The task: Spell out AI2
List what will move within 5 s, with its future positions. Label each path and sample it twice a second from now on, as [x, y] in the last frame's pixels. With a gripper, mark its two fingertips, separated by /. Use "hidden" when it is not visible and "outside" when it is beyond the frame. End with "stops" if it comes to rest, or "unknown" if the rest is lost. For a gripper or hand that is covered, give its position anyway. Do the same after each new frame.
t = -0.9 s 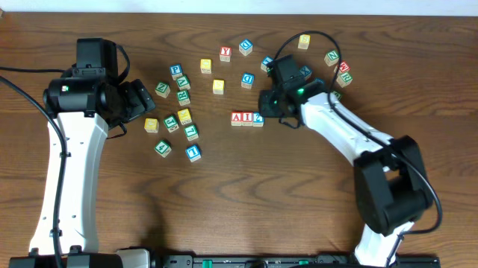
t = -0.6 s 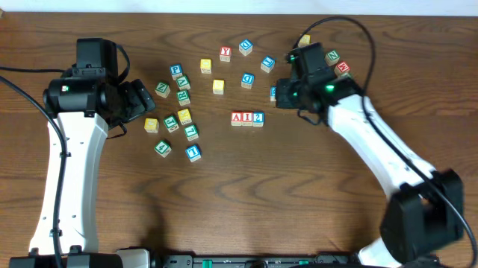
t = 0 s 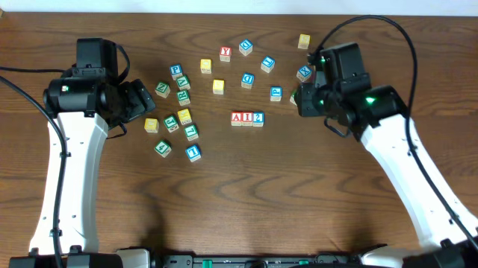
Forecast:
robot's left gripper: [105, 121]/[143, 103] [105, 121]/[143, 103] [105, 121]/[143, 103] [105, 121]/[143, 103] [105, 121]/[143, 103] [105, 121]/[143, 103] [105, 121]/[143, 103] [105, 121]/[143, 103] [105, 121]/[143, 103] [104, 121]/[142, 102] [76, 111]/[120, 94]
robot's right gripper: [296, 97]/[312, 96] [307, 108]/[329, 106] [321, 123]/[348, 120] [318, 130]/[362, 125] [327, 134]/[373, 129] [361, 112]/[409, 112] [346, 146]/[388, 144] [340, 153]/[380, 151] stops

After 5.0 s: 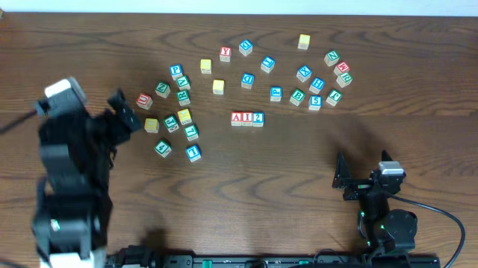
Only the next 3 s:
robot's left gripper: [76, 111]/[120, 94] [96, 142]/[141, 137] [107, 158]/[149, 153] stops

